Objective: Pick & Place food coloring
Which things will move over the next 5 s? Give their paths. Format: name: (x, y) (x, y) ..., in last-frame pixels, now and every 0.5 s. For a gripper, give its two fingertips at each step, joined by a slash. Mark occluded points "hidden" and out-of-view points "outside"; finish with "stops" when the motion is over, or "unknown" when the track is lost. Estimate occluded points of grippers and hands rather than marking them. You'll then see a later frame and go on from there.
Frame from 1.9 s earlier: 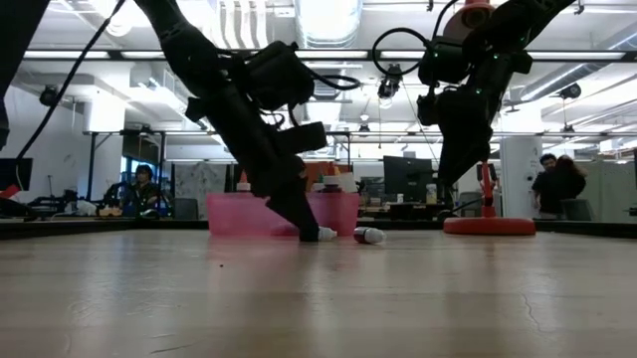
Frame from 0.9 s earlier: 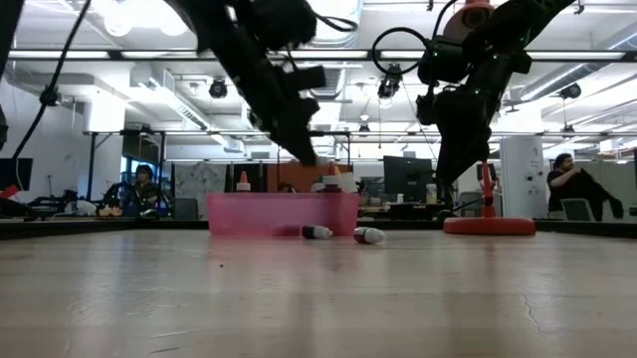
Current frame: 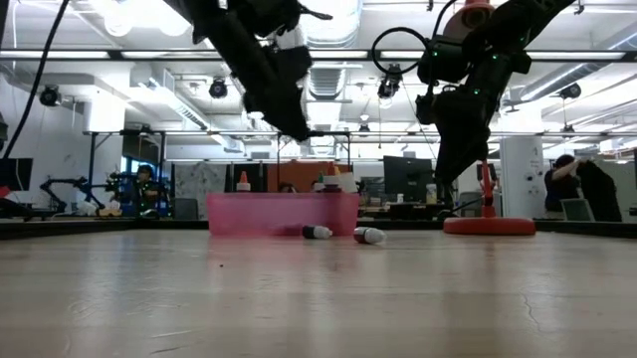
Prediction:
dark food coloring bottle with white cap: (317, 233) (317, 233) (317, 233) (309, 233) (303, 233) (297, 163) (285, 150) hidden hidden hidden hidden
red food coloring bottle with white cap: (369, 236) (369, 236) (369, 236) (369, 236) (369, 236) (369, 236) (369, 236) (369, 236) (368, 236) (359, 235) (351, 235)
robot's left gripper: (300, 139)/(305, 138) (325, 174)/(323, 176) (325, 218)/(320, 223) (317, 233)/(314, 239) (304, 238)/(304, 239) (290, 144)/(292, 146) (283, 135)/(292, 139) (288, 123)/(299, 122) (253, 117)/(260, 114) (205, 117)/(209, 112) (189, 106)/(194, 97)
robot's right gripper: (438, 179)/(442, 185) (438, 179)/(442, 185) (439, 179)/(443, 186) (439, 180)/(443, 186) (439, 180)/(443, 186) (439, 180)/(443, 186) (436, 180)/(440, 185) (417, 172)/(429, 181) (403, 193)/(418, 203) (359, 231)/(382, 235) (348, 205)/(369, 205)

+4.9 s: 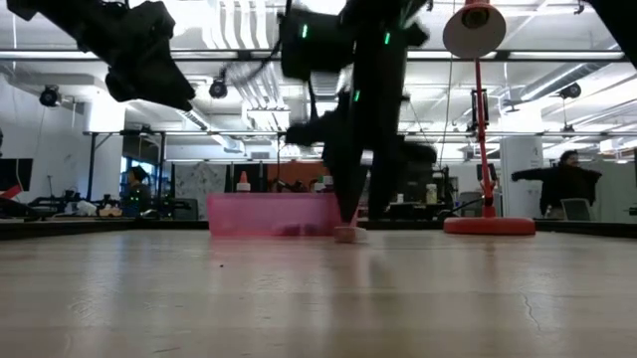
red food coloring bottle with white cap: (350, 235) (352, 235) (342, 235) (342, 235) (342, 235) (337, 226) (313, 182) (288, 137) hidden hidden hidden
robot's left gripper: (190, 107)/(194, 99) (190, 107)/(194, 99) (189, 109)/(193, 102) (188, 110)/(193, 102) (188, 110)/(194, 101) (188, 110)/(194, 101) (185, 113)/(191, 106) (186, 122)/(193, 115) (184, 124)/(192, 116) (165, 66)/(166, 49) (143, 63)/(136, 41)
robot's right gripper: (348, 227)/(371, 226) (333, 183)/(354, 186) (336, 226)/(356, 224) (341, 222)/(345, 217) (346, 224)/(333, 217) (345, 241)/(336, 236) (319, 211)/(319, 211) (277, 128)/(281, 130) (276, 90)/(286, 96) (263, 46)/(268, 60) (288, 23)/(290, 41)

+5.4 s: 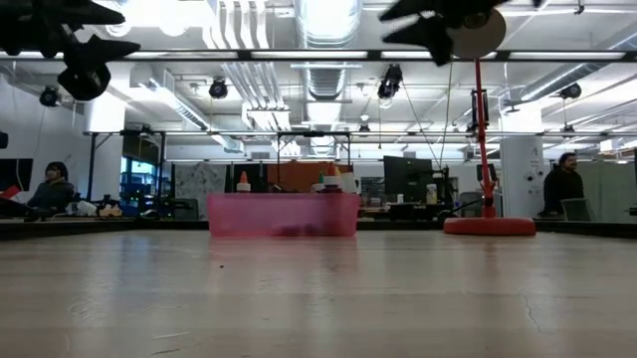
robot's left gripper: (141, 53)/(133, 32) (142, 64)/(133, 42) (130, 49)/(114, 26) (132, 51)/(116, 29) (162, 98)/(152, 81) (164, 105)/(155, 88) stops
robot's right gripper: (372, 21)/(375, 38) (438, 16)/(434, 36) (468, 60)/(462, 80) (491, 142)/(488, 158) (505, 74)/(495, 94) (523, 64)/(508, 87) stops

